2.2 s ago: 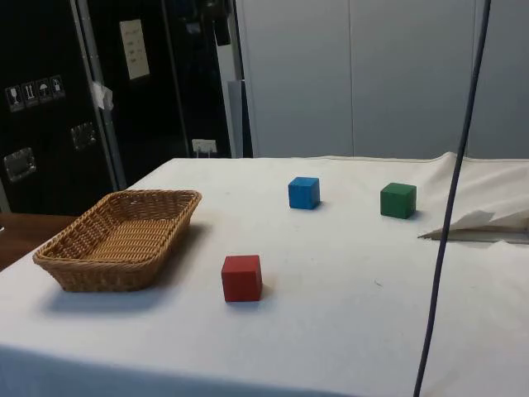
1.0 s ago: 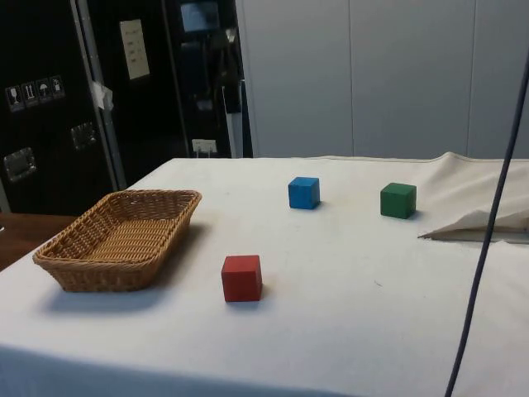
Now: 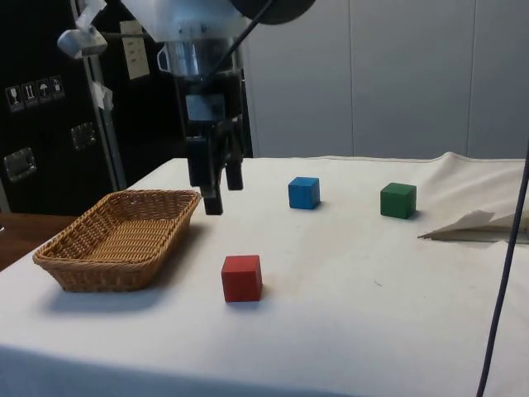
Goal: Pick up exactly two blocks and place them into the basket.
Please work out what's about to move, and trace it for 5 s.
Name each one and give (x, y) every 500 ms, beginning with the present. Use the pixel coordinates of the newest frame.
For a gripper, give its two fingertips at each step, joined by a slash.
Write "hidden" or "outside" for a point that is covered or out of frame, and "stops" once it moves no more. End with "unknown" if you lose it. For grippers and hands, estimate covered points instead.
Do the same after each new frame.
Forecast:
red block: (242, 278) (242, 278) (242, 278) (242, 278) (240, 280) (238, 282) (214, 263) (185, 239) (158, 221) (141, 228) (124, 235)
robot gripper: (214, 212)/(236, 188) (224, 241)/(241, 214) (227, 266)/(241, 237) (228, 287)/(240, 257) (228, 292)/(238, 263) (227, 296)/(237, 269) (203, 278)/(215, 252) (173, 253)/(188, 229) (145, 235)/(164, 212) (128, 242)/(147, 219) (111, 248)/(131, 227)

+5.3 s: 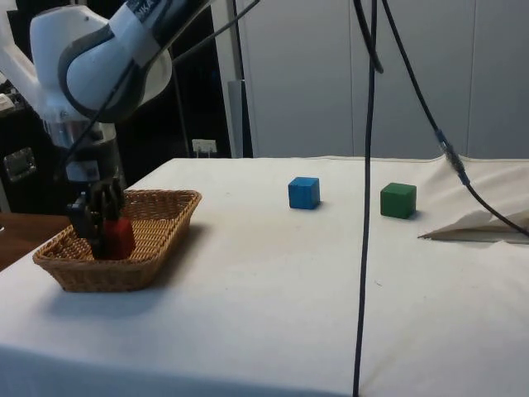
robot gripper: (101, 252)/(121, 231) (109, 238)/(130, 216) (117, 225)/(139, 201) (125, 211)/(148, 186) (157, 194)/(175, 170) (181, 183)/(197, 161) (203, 180)/(217, 160) (223, 178)/(235, 158) (243, 177)/(253, 157) (263, 175)/(270, 156) (273, 175)/(282, 157)

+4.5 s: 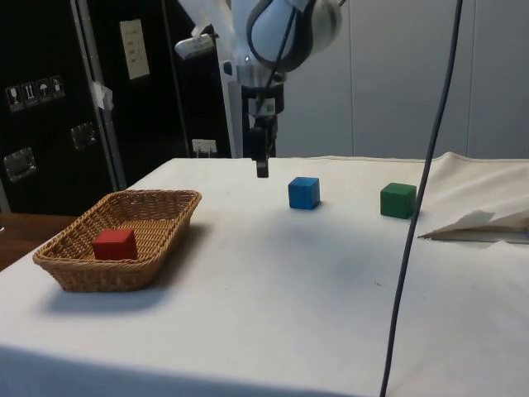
blue block: (304, 193) (304, 193) (304, 193) (305, 193) (306, 192) (308, 190) (306, 188) (288, 175) (263, 157) (237, 140) (211, 132)
robot gripper: (263, 175)/(270, 156) (273, 175)/(282, 157) (282, 178)/(291, 160) (289, 181)/(300, 163) (299, 188)/(311, 169) (304, 191)/(314, 175) (303, 190)/(310, 176) (284, 178)/(293, 164) (259, 159)/(268, 146) (233, 141)/(243, 130) (206, 134)/(217, 122)

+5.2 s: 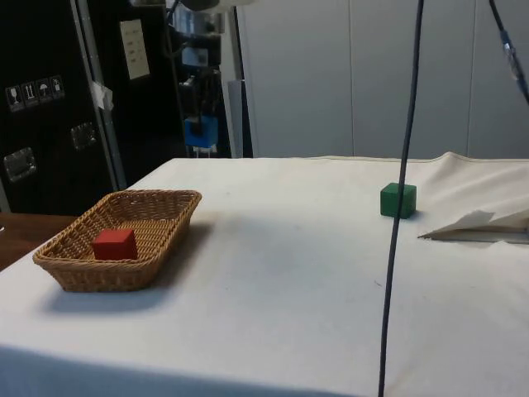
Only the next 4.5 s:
blue block: (201, 131) (181, 148) (160, 164) (147, 188) (137, 217) (135, 222) stops
robot gripper: (196, 133)/(207, 121) (175, 150)/(188, 137) (155, 167)/(168, 153) (141, 192)/(154, 177) (132, 221)/(144, 205) (127, 226)/(142, 207) (124, 224)/(143, 202) (122, 214)/(144, 190) (133, 193)/(155, 171) (149, 181)/(171, 160)

